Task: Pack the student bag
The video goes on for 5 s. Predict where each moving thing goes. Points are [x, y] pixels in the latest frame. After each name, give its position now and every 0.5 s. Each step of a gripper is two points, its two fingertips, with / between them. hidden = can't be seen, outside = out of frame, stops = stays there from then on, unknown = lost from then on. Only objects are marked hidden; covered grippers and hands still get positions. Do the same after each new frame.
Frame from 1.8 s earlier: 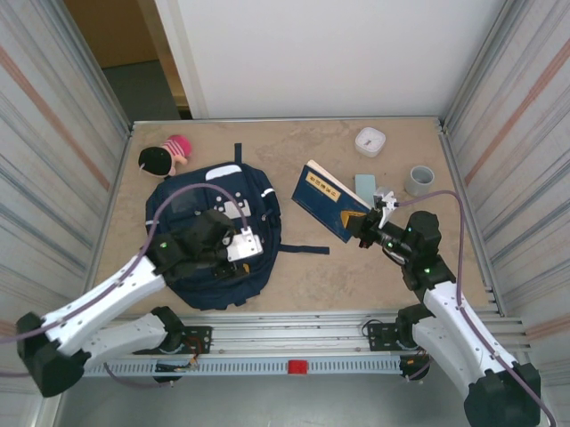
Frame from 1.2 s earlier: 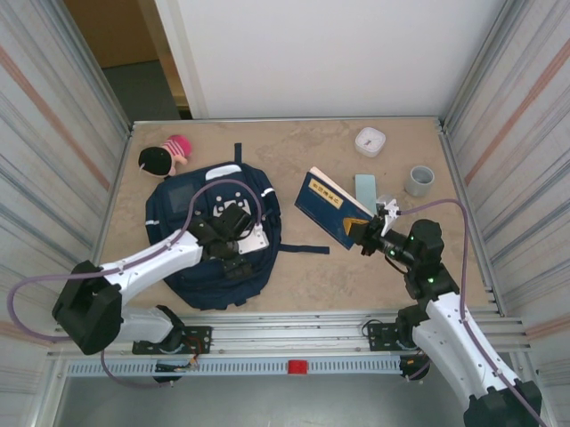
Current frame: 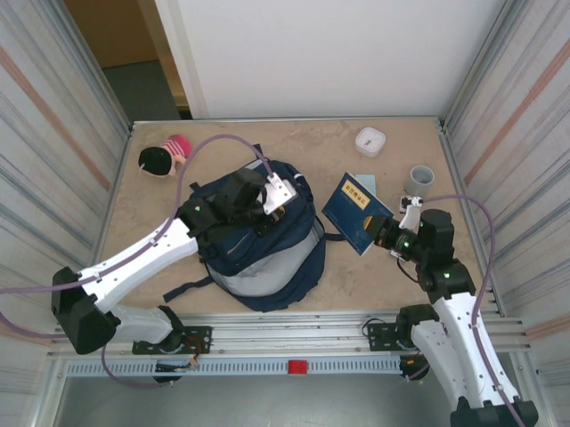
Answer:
navy blue backpack: [261, 236] [260, 228] [260, 227] [261, 227] [261, 226] [260, 226] [261, 227] [273, 234] [261, 227] stops
blue book with yellow label: [357, 213] [337, 252] hidden hidden hidden hidden hidden hidden hidden hidden hidden
robot's left gripper: [281, 203]/[281, 203] [276, 187]/[276, 187] [275, 182]/[275, 182] [272, 178]/[272, 178] [268, 176]/[268, 176] [264, 175]/[264, 176] [262, 178]/[262, 179] [278, 195]/[278, 195] [300, 229]/[302, 232] [274, 205]/[293, 220] [218, 220]/[240, 224]
robot's right gripper: [367, 220]/[369, 221] [350, 254]/[351, 256] [312, 255]/[314, 256] [289, 231]/[290, 233] [264, 213]/[265, 214] [262, 218]/[272, 230] [284, 229]/[301, 244] [318, 223]/[337, 229] [323, 230]/[345, 225] [303, 260]/[319, 237] [279, 294]/[280, 266]

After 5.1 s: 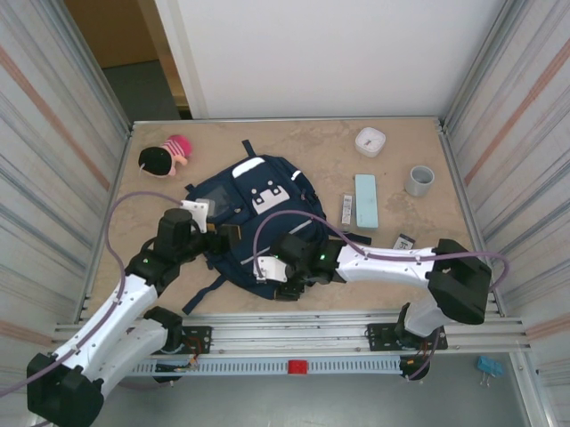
navy blue backpack: [260, 225] [263, 217] [264, 203] [263, 196] [261, 195] [256, 198] [253, 205] [252, 211] [253, 213] [251, 210] [249, 209]
robot's left gripper: [215, 223]/[238, 226] [212, 224]/[234, 225] [208, 228]/[229, 229] [213, 238]/[229, 239] [226, 230]/[226, 230] [231, 232]/[232, 233] [249, 244]/[250, 244] [245, 252]/[245, 253] [244, 260]/[244, 260] [253, 267]/[253, 267] [269, 265]/[273, 268]
robot's right gripper: [277, 292]/[278, 267] [288, 255]/[288, 254] [298, 215]/[299, 214] [294, 204]/[295, 203] [295, 202]/[296, 201] [285, 217]/[285, 216] [278, 231]/[279, 230] [278, 256]/[285, 233] [287, 276]/[292, 253] [290, 256]/[292, 252] [288, 255]/[291, 250]

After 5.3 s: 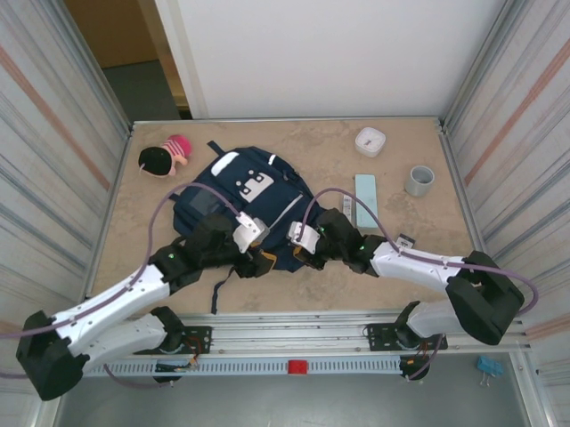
navy blue backpack: [248, 209] [252, 210] [254, 210] [255, 208] [256, 207] [256, 207] [256, 207] [261, 211] [266, 221] [265, 227] [269, 225]
robot's left gripper: [264, 238]/[277, 256] [247, 235]/[256, 258] [260, 250]/[260, 250] [265, 251]/[265, 252] [266, 249]/[266, 250] [266, 249]/[266, 249] [266, 245]/[266, 245] [262, 240]/[263, 242] [214, 232]/[238, 231] [209, 246]/[225, 235] [204, 206]/[218, 189]
robot's right gripper: [296, 250]/[297, 247] [299, 253]/[299, 251] [306, 247]/[307, 240] [283, 241]/[295, 225] [264, 240]/[279, 229] [263, 239]/[274, 232] [280, 228]/[281, 227] [328, 215]/[329, 215] [315, 238]/[316, 238] [293, 260]/[294, 259] [257, 249]/[259, 248]

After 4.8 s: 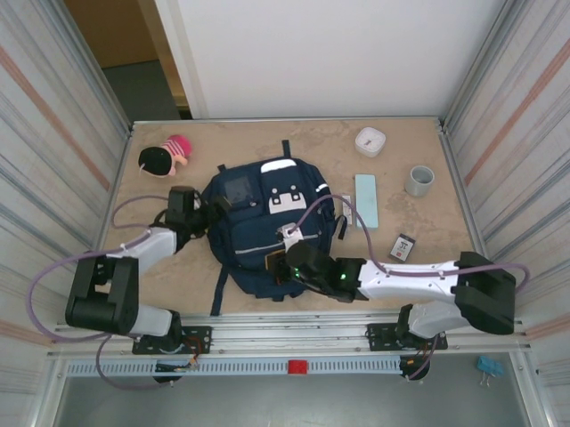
robot's left gripper: [212, 217]/[227, 203] [203, 232]/[213, 214] [231, 277]/[237, 260] [233, 263]/[233, 263] [225, 260]/[225, 259] [215, 257]/[217, 250] [224, 228]/[245, 229] [281, 231]/[289, 242] [277, 231]/[277, 232] [260, 218]/[275, 235] [217, 209]/[245, 213]
robot's right gripper: [269, 256]/[271, 256] [254, 250]/[256, 249] [251, 252]/[252, 252] [261, 253]/[263, 252] [302, 238]/[303, 238] [330, 223]/[331, 223] [310, 217]/[312, 217] [302, 220]/[304, 219] [326, 204]/[327, 204] [326, 188]/[340, 192] [318, 210]/[334, 214]

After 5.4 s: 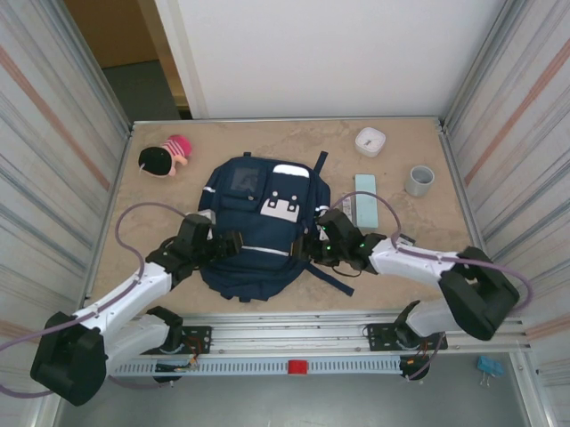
navy blue backpack: [263, 226] [252, 222] [249, 221] [249, 220] [249, 220] [248, 226] [245, 227] [241, 226] stops
robot's left gripper: [213, 241]/[238, 236] [220, 241]/[244, 239] [249, 212]/[262, 237] [276, 226]/[278, 254] [275, 238]/[275, 238] [266, 231]/[266, 232] [264, 236]/[264, 237] [262, 234]/[262, 235] stops
robot's right gripper: [295, 251]/[311, 254] [295, 221]/[309, 226] [312, 217]/[327, 218] [313, 230]/[329, 230] [319, 232]/[335, 230] [300, 208]/[316, 201] [285, 206]/[295, 203] [291, 210]/[292, 210] [292, 205]/[301, 204] [285, 202]/[294, 201] [288, 213]/[290, 213]

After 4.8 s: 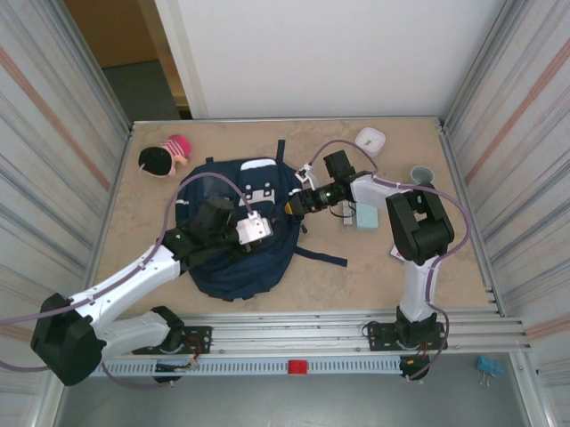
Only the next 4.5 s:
robot's left gripper: [261, 230]/[261, 231] [261, 231]/[261, 231] [261, 228]/[261, 228] [259, 219]/[259, 220] [263, 218]/[263, 219] [270, 229]/[270, 229] [265, 223]/[272, 233] [261, 253]/[275, 259] [264, 257]/[276, 257] [273, 254]/[278, 254]
robot's right gripper: [286, 211]/[291, 209] [289, 213]/[290, 212] [290, 217]/[290, 217] [276, 237]/[277, 237] [269, 239]/[277, 243] [281, 223]/[292, 232] [273, 224]/[274, 226] stops

